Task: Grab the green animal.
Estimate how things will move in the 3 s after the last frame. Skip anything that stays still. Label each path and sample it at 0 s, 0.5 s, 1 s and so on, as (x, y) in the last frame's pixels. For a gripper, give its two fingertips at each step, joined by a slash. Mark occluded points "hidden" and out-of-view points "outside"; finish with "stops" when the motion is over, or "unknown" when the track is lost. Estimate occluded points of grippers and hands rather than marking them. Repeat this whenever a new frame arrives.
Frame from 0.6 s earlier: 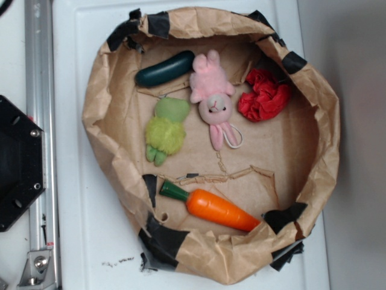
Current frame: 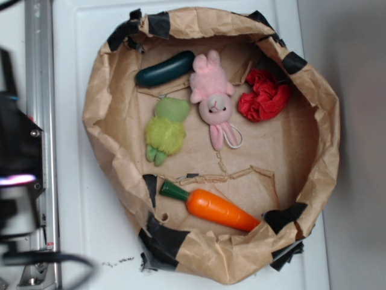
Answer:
green plush animal: (166, 129) (166, 129) (166, 129) (169, 128) (180, 122) (192, 116) (204, 111)
pink plush bunny: (213, 97) (213, 97) (213, 97) (215, 96) (223, 90) (231, 85) (239, 80)
red crumpled paper: (264, 97) (264, 97) (264, 97) (264, 96) (267, 95) (270, 94) (273, 92)
robot gripper: outside outside outside (148, 97)/(171, 177) (166, 91)/(182, 172) (184, 86)/(194, 167) (201, 80)/(205, 162)

